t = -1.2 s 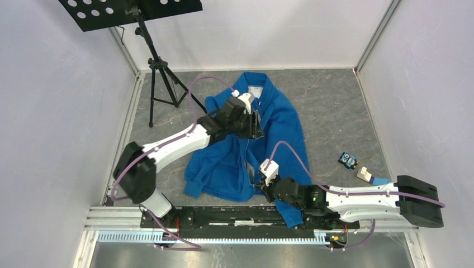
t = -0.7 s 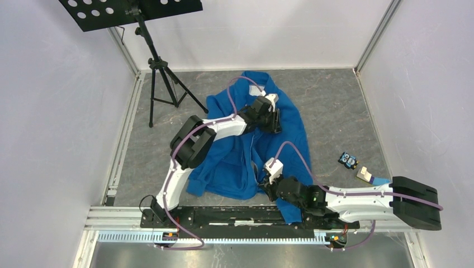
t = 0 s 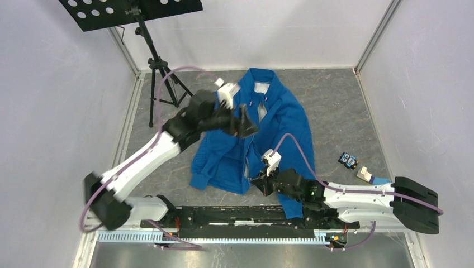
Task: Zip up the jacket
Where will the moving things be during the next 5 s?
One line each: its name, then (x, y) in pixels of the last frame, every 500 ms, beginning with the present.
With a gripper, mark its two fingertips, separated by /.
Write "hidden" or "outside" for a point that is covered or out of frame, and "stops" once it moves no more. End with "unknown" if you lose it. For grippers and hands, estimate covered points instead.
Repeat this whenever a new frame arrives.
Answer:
robot's left gripper: (245, 126)/(258, 130) (231, 188)/(239, 190) (239, 186)/(245, 186) (244, 186)/(244, 186) (242, 191)/(242, 191) (237, 200)/(237, 200) (238, 201)/(238, 201) (239, 200)/(239, 200) (240, 190)/(241, 190) (228, 183)/(243, 185) (204, 133)/(220, 139)
robot's right gripper: (252, 180)/(252, 180) (247, 179)/(247, 179) (247, 180)/(247, 180) (248, 180)/(248, 180) (248, 176)/(248, 176) (261, 154)/(261, 154) (271, 106)/(271, 106) (263, 73)/(263, 73) (250, 68)/(262, 57) (266, 95)/(287, 84) (302, 116)/(326, 105)

